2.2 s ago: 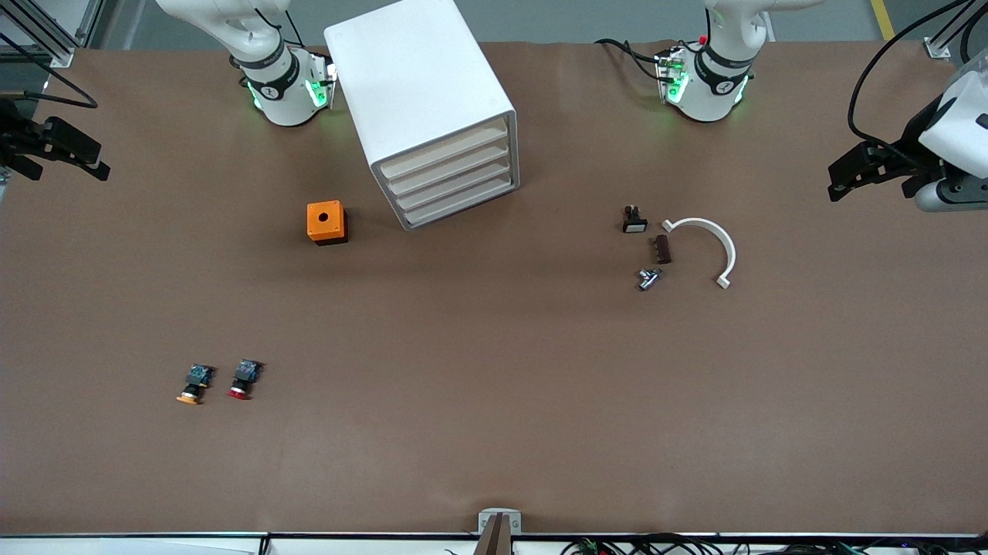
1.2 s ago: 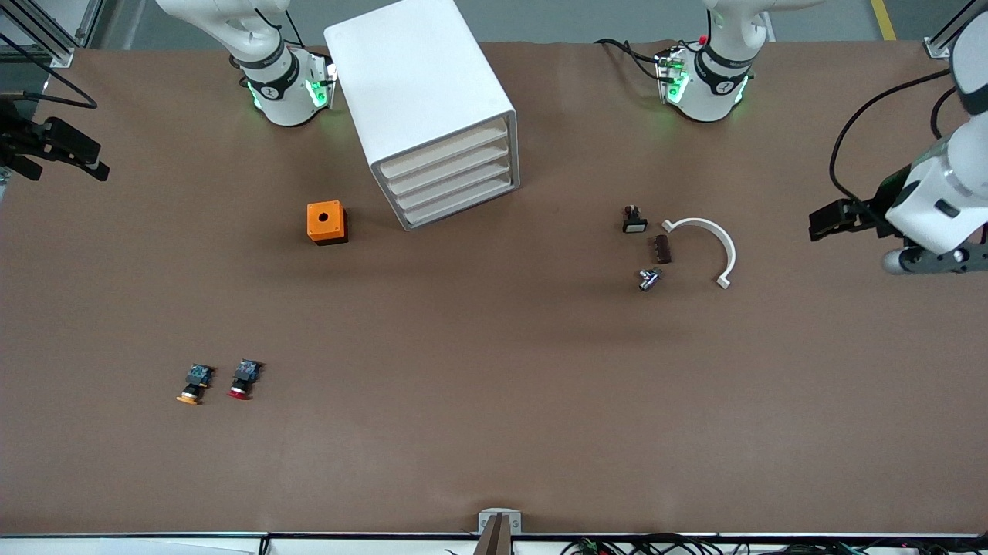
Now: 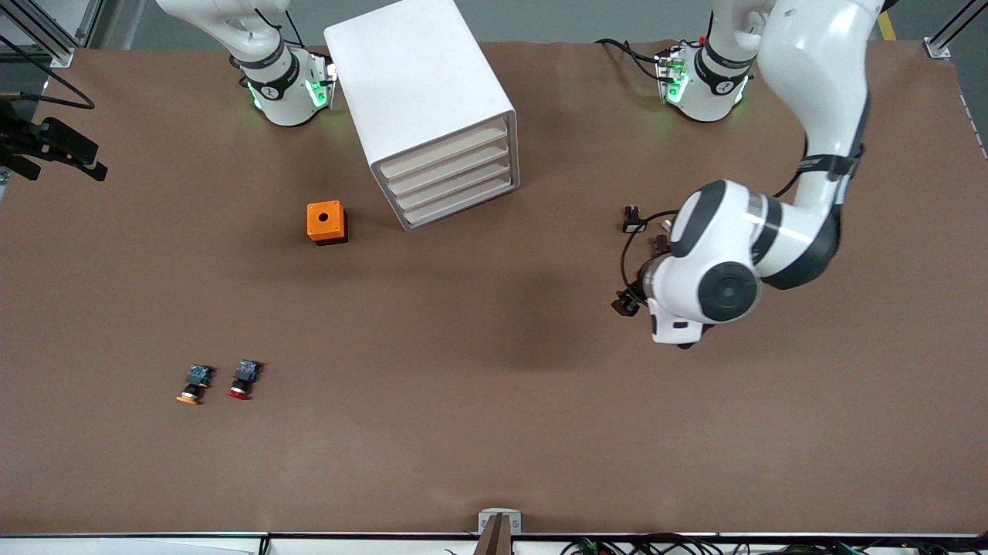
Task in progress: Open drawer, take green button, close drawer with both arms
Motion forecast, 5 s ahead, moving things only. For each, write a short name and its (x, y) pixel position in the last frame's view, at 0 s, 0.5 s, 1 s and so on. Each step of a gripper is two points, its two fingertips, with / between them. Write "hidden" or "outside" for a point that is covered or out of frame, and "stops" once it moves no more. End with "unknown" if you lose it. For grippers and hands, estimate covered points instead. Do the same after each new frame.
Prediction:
white drawer: (440, 146) (440, 146) (440, 146) (440, 146) (440, 146) (440, 146) (443, 153) (455, 177) (461, 190) stops
robot's left gripper: (621, 293)/(652, 259) (571, 273)/(587, 234) (541, 253)/(543, 218) (511, 226)/(508, 201) (481, 203)/(477, 186) (470, 184)/(466, 170) (465, 176)/(465, 173) (485, 212)/(484, 209) (492, 245)/(490, 226) (516, 284)/(511, 253) (545, 307)/(539, 269)
robot's right gripper: (40, 175)/(103, 175) (40, 175)/(102, 175) (40, 174)/(102, 174) (40, 173)/(102, 174) (40, 173)/(102, 174) (40, 173)/(102, 174) (39, 173)/(101, 174) (54, 187)/(115, 188) (95, 249)/(150, 250) (182, 236)/(232, 253) (319, 216)/(358, 245)

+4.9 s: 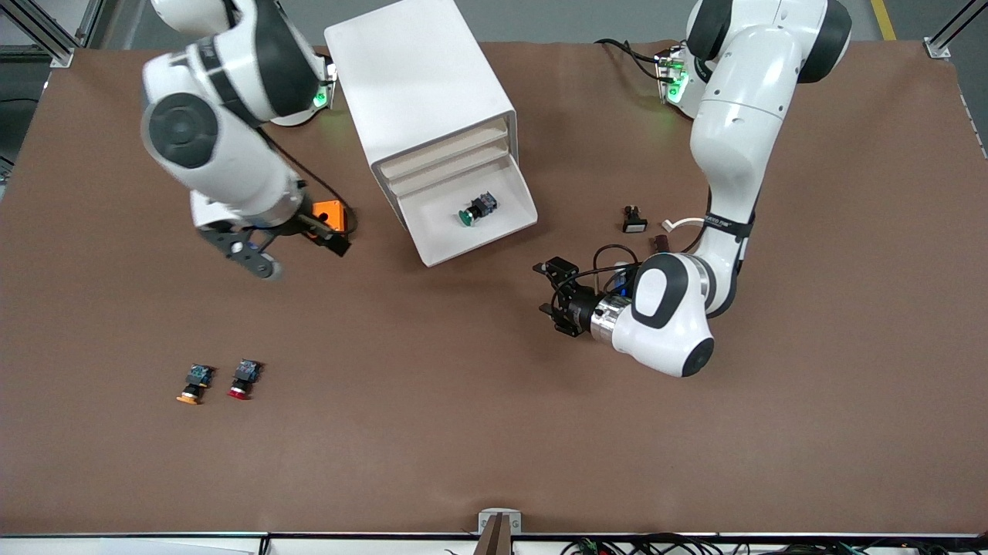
green push button: (479, 208) (479, 208) (479, 208) (479, 208) (479, 208) (480, 211) (462, 233) (392, 282) (287, 334) (251, 354) (266, 358)
robot's left gripper: (541, 304)/(535, 268) (586, 337)/(578, 293) (636, 360)/(628, 309) (661, 360)/(653, 306) (701, 363)/(694, 308) (729, 366)/(720, 311) (708, 349)/(714, 297) (674, 338)/(696, 294) (605, 320)/(638, 286) (553, 295)/(591, 272) (513, 273)/(554, 263)
robot's right gripper: (298, 220)/(339, 247) (398, 199)/(430, 230) (442, 200)/(469, 231) (463, 193)/(488, 223) (468, 192)/(491, 221) (479, 203)/(489, 216) (471, 214)/(483, 228) (392, 268)/(408, 279) (277, 325)/(295, 331) (249, 340)/(266, 344) (276, 343)/(292, 347)

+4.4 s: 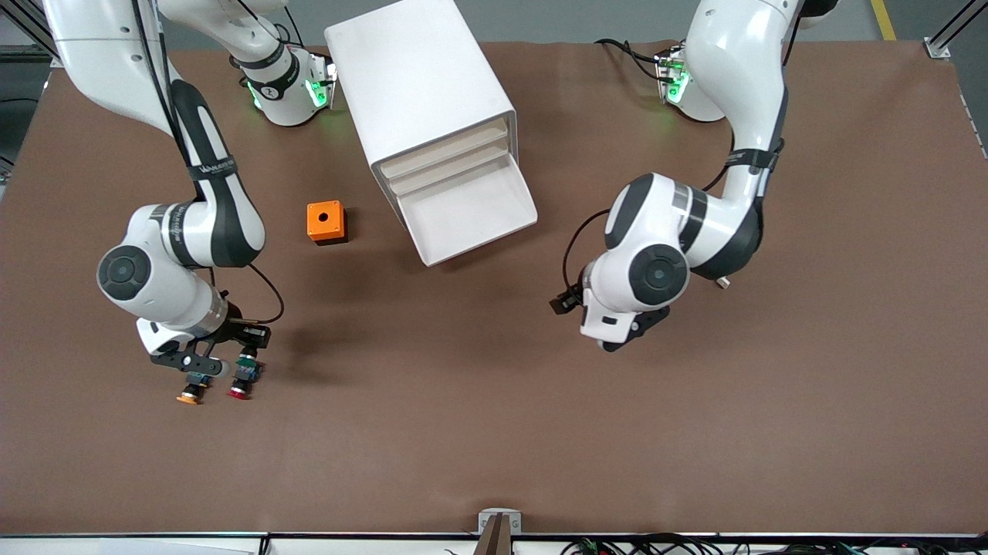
green push button: (249, 353) (263, 357) (278, 361) (289, 366) (292, 372) stops
white drawer: (462, 191) (462, 191) (462, 191) (460, 187) (453, 172) (443, 153) stops
robot's left gripper: (562, 299)/(599, 274) (518, 274)/(559, 262) (493, 265)/(533, 258) (477, 250)/(515, 241) (462, 235)/(499, 225) (446, 213)/(483, 203) (438, 202)/(475, 192) (439, 205)/(475, 194) (502, 278)/(540, 258) (645, 326)/(682, 296) (739, 293)/(784, 265)
robot's right gripper: (245, 340)/(263, 343) (272, 342)/(288, 346) (283, 349)/(299, 352) (285, 358)/(301, 362) (287, 364)/(303, 369) (280, 365)/(306, 374) (235, 366)/(277, 375) (175, 349)/(221, 355) (116, 298)/(166, 304) (68, 264)/(126, 268) (64, 263)/(122, 267)

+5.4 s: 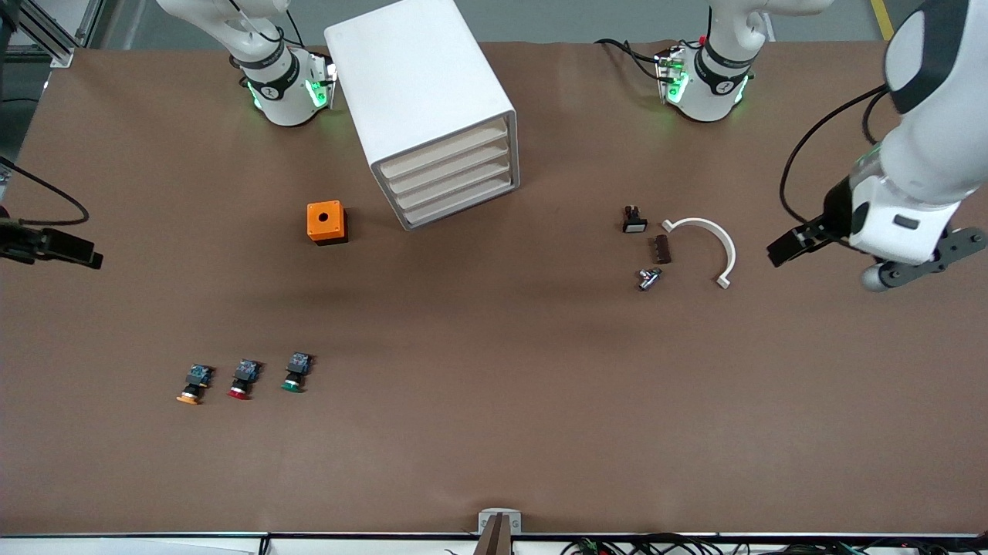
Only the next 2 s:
robot's left gripper: (774, 261)/(825, 237) (825, 226)/(884, 209) (832, 209)/(893, 195) (826, 195)/(889, 185) (808, 165)/(872, 162)
robot's right gripper: (39, 259)/(100, 263) (2, 214)/(67, 219) (9, 199)/(72, 204) (25, 174)/(86, 178) (13, 161)/(77, 164)

